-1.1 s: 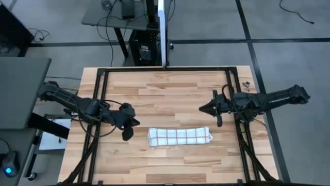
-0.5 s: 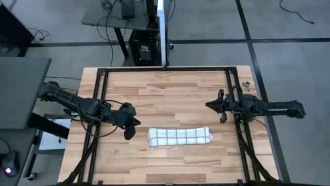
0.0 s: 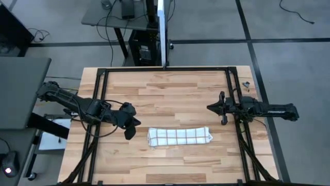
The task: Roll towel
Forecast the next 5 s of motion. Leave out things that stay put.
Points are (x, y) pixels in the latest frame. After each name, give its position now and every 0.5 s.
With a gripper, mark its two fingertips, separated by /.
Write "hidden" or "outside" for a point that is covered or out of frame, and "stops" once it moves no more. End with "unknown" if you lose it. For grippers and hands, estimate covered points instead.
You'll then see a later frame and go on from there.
robot's left gripper: (141, 123)/(141, 123) (141, 123)/(141, 123) (150, 117)/(150, 118) (143, 118)/(143, 118) (130, 120)/(130, 120) (129, 116)/(129, 116) (130, 111)/(130, 111) stops

